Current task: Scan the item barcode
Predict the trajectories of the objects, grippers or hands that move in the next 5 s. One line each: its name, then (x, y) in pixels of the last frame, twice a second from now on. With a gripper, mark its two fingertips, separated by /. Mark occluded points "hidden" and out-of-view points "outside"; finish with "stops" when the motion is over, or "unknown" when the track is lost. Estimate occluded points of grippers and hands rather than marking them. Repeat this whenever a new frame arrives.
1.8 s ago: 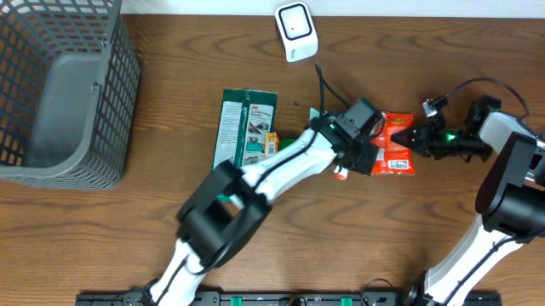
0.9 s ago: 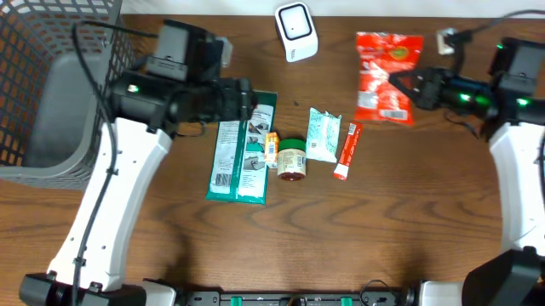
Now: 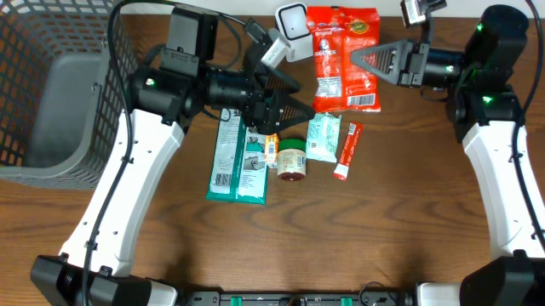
red snack bag: (344, 59) (328, 67) (319, 75) (317, 89) (319, 107) (320, 115) (318, 117) (317, 119) (314, 120) (313, 118) (311, 113)
robot's left gripper: (301, 84)/(314, 113) (314, 94)/(321, 113) (316, 102)/(318, 107) (311, 122)/(312, 124) (315, 134)/(317, 136) (319, 142)/(320, 145) (317, 144)/(318, 147) (313, 148)/(314, 151) (312, 148)/(314, 151) (309, 145)/(311, 148) (303, 135)/(305, 138)
robot's right gripper: (352, 58)/(352, 58) (331, 65)/(331, 65) (332, 63)/(331, 62) (352, 70)/(348, 63) (345, 81)/(340, 79) (344, 81)/(339, 81) (359, 76)/(353, 78) (330, 95)/(325, 97) (328, 108)/(324, 107) (329, 105)/(329, 105) (335, 107)/(335, 107)

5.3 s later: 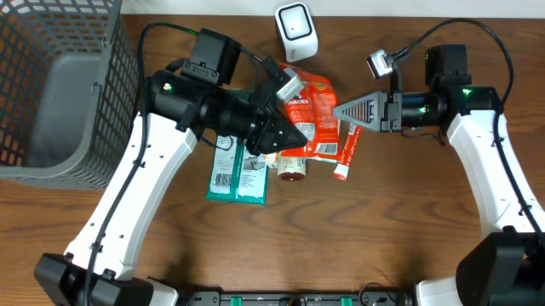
red snack bag: (308, 114) (314, 125) (313, 124) (315, 122) (321, 129) (324, 129) (322, 120) (323, 107) (340, 80) (353, 61) hidden
robot's left gripper: (302, 138)/(304, 141) (309, 150)/(311, 152) (309, 150)/(311, 152) (310, 145)/(311, 147) (315, 153)/(316, 155) (317, 154)/(318, 156) (307, 143)/(318, 162) (275, 118)/(291, 137) (203, 102)/(231, 105) (140, 95)/(176, 89) (129, 95)/(171, 87)
robot's right gripper: (336, 111)/(334, 110) (332, 109)/(331, 106) (334, 108)/(334, 108) (349, 114)/(352, 113) (345, 109)/(340, 105) (325, 107)/(322, 104) (323, 98)/(323, 98) (330, 85)/(330, 85) (356, 70)/(356, 70) (344, 27)/(344, 27) outside

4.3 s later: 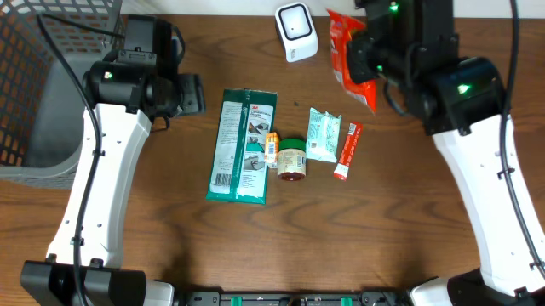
red snack bag: (353, 61) hidden hidden hidden hidden hidden (291, 14) (300, 17) (393, 40) (420, 106) (421, 146)
robot's left gripper: (162, 100)/(195, 98) (130, 95)/(171, 88) stops
robot's right gripper: (356, 36)/(356, 36) (337, 8)/(337, 8) outside outside outside (277, 0)/(277, 0) (271, 9)/(271, 9) outside (399, 2)/(399, 2) (421, 105)/(421, 105) (428, 128)/(446, 130)

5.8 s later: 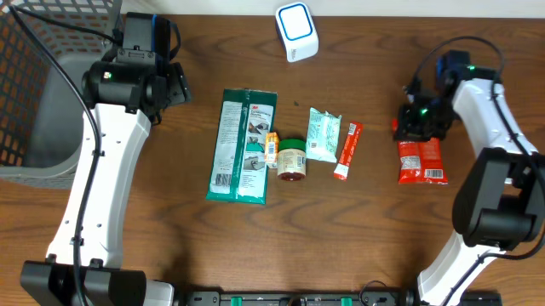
red snack bag: (419, 151) (431, 153) (444, 156) stops
thin red stick sachet: (348, 150) (348, 150) (348, 150) (348, 150) (348, 150) (348, 150) (348, 150) (350, 151) (359, 152) (364, 151) (365, 151)
robot's right gripper: (396, 139)/(398, 140) (408, 158)/(409, 158) (420, 159)/(424, 160) (423, 163)/(426, 163) (378, 149)/(391, 152) (343, 147)/(354, 149) (338, 148)/(345, 149) (338, 151)/(350, 155) (358, 152)/(368, 153) (361, 156)/(374, 155) (359, 161)/(368, 159)

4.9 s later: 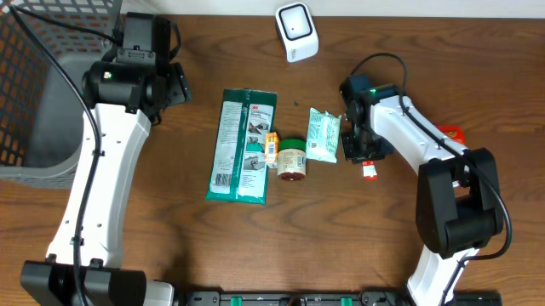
thin red stick sachet: (365, 151) (365, 151) (360, 151) (352, 152) stops
robot's right gripper: (359, 160)/(368, 159) (359, 160)/(367, 159) (365, 159)/(365, 159) (352, 156)/(352, 156) (349, 155)/(358, 155) (345, 161)/(351, 160) (349, 159)/(357, 159) (347, 161)/(355, 161) (342, 162)/(353, 162) (343, 163)/(354, 163) (349, 164)/(349, 164)

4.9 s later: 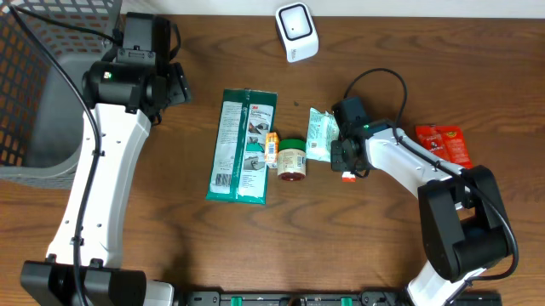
thin red stick sachet: (348, 152) (363, 143) (344, 140) (340, 135) (339, 129) (339, 120) (340, 111) (340, 104) (336, 105) (333, 105) (326, 106)
robot's left gripper: (128, 95)/(170, 87) (128, 95)/(170, 87) (128, 95)/(170, 87) (131, 92)/(173, 84) (227, 92)/(259, 88) (290, 95)/(320, 102) (295, 95)/(325, 102) (306, 95)/(335, 104) (302, 91)/(331, 99) (321, 95)/(345, 104) (327, 98)/(335, 101)
robot's right gripper: (347, 162)/(347, 162) (361, 154)/(361, 154) (345, 151)/(345, 151) (341, 149)/(341, 149) (338, 141)/(338, 141) (338, 136)/(338, 136) (336, 124)/(336, 124) (336, 118)/(336, 118) (343, 114)/(343, 114) (327, 123)/(327, 123) (322, 123)/(322, 123)

